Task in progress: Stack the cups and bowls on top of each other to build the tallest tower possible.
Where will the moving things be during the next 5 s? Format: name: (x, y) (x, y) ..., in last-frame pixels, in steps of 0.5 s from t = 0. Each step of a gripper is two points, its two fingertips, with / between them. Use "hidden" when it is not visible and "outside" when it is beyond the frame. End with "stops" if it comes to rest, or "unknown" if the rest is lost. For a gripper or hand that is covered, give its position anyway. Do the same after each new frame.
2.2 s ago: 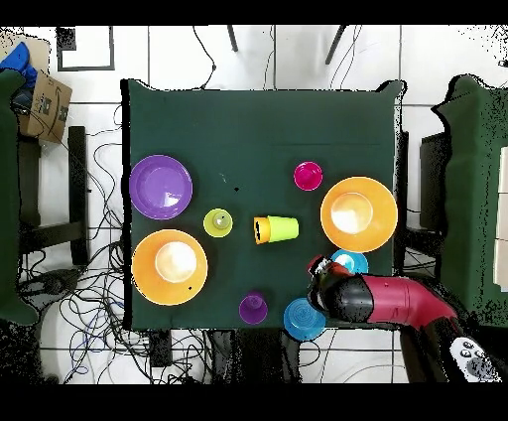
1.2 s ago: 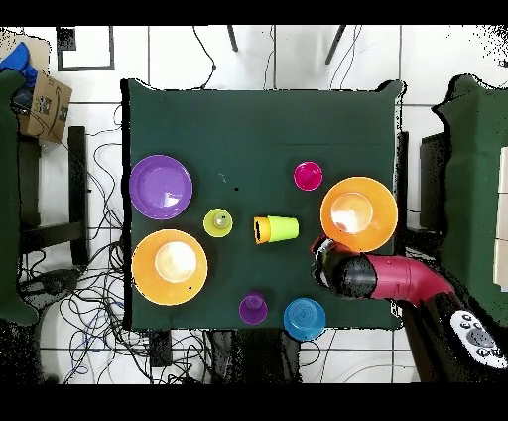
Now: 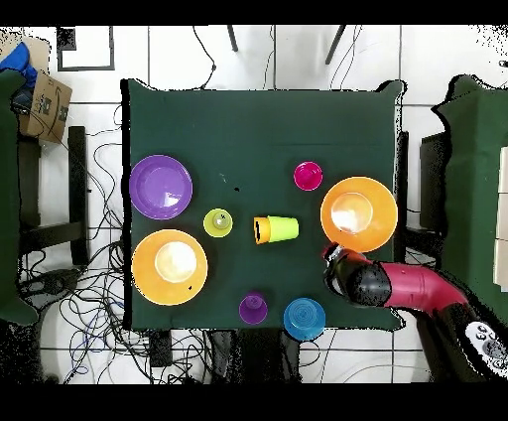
small blue bowl: (348, 268) (348, 268) (348, 268) (348, 268) (347, 267) (346, 265) (333, 263) (329, 261) (345, 263) (352, 262) (350, 263)
gripper: (333, 248)/(343, 258) (353, 253)/(363, 263) (352, 255)/(363, 265) (348, 253)/(359, 263) (333, 248)/(344, 257) (316, 244)/(327, 252) (303, 248)/(315, 255) (307, 260)/(319, 267) (325, 266)/(336, 274) (350, 273)/(361, 283) (355, 269)/(367, 280)

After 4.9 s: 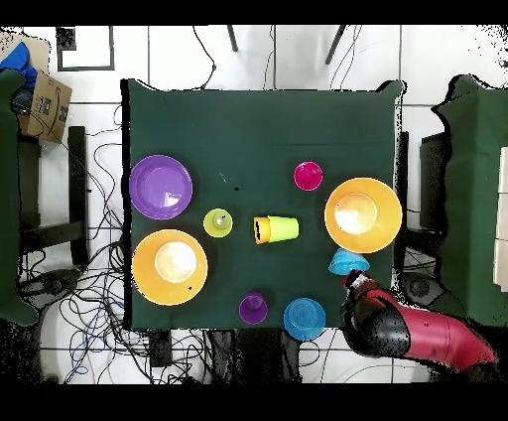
small blue bowl: (349, 263) (352, 263) (354, 263) (355, 263) (355, 262) (350, 260) (352, 262) (364, 264) (365, 264) stops
gripper: (357, 270)/(368, 281) (344, 266)/(356, 276) (331, 264)/(344, 273) (330, 265)/(343, 274) (336, 256)/(348, 265) (340, 245)/(351, 254) (338, 249)/(350, 257) (346, 258)/(346, 258) (348, 258)/(348, 258) (348, 258)/(348, 258) (351, 256)/(351, 256)

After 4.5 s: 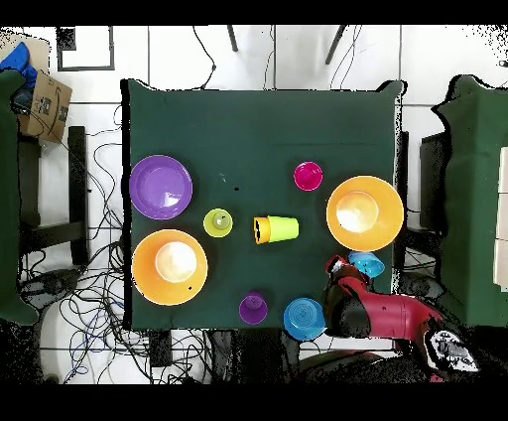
small blue bowl: (366, 265) (369, 266) (367, 264) (358, 255) (342, 253) (323, 251) (309, 241) (312, 224) (322, 215) (328, 212) (334, 201)
gripper: (348, 258)/(348, 258) (351, 256)/(351, 256) (350, 255)/(350, 255) (339, 245)/(339, 245) (325, 240)/(325, 240) (307, 245)/(307, 245) (298, 225)/(298, 225) (301, 208)/(301, 208) (312, 196)/(312, 196) (317, 197)/(317, 197) (323, 187)/(323, 187)

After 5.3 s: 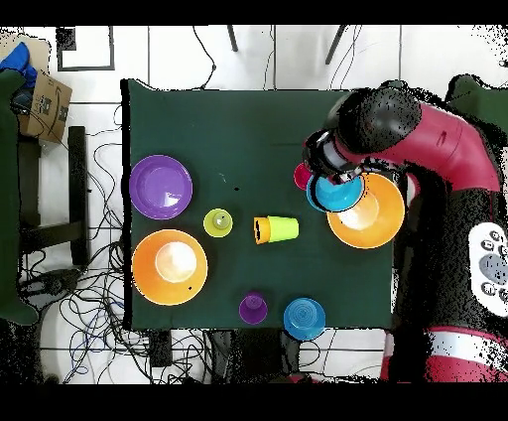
small blue bowl: (337, 187) (333, 165) (329, 162) (328, 160) (326, 160) (327, 156) (328, 149) (322, 145) (313, 142) (309, 144) (311, 149)
gripper: (325, 165)/(325, 165) (322, 147)/(322, 147) (318, 145)/(318, 145) (317, 143)/(317, 143) (314, 144)/(314, 144) (316, 137)/(316, 137) (318, 129)/(318, 129) (310, 125)/(310, 125) (300, 122)/(300, 122) (298, 125)/(298, 125) (302, 129)/(302, 129)

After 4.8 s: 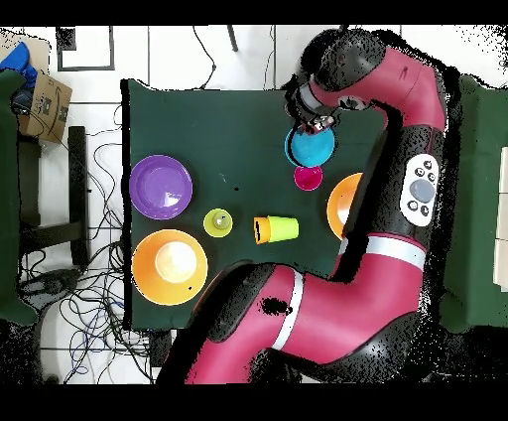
small blue bowl: (310, 145) (311, 154) (310, 163) (309, 169) (309, 172) stops
gripper: (299, 126)/(299, 126) (303, 133)/(303, 133) (300, 144)/(300, 144) (298, 152)/(298, 152) (298, 154)/(298, 154) (300, 158)/(300, 158) (301, 154)/(310, 166) (304, 154)/(313, 167) (305, 154)/(313, 166) (312, 144)/(321, 157) (319, 123)/(329, 138)

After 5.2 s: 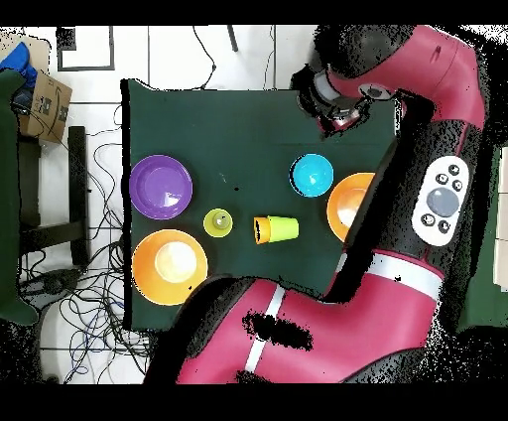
gripper: (317, 114)/(327, 130) (311, 105)/(321, 121) (309, 96)/(319, 112) (288, 94)/(298, 110) (282, 93)/(291, 109) (284, 93)/(292, 109) (281, 96)/(288, 113) (264, 95)/(269, 112) (243, 92)/(248, 110) (229, 90)/(233, 108) (226, 88)/(230, 106)

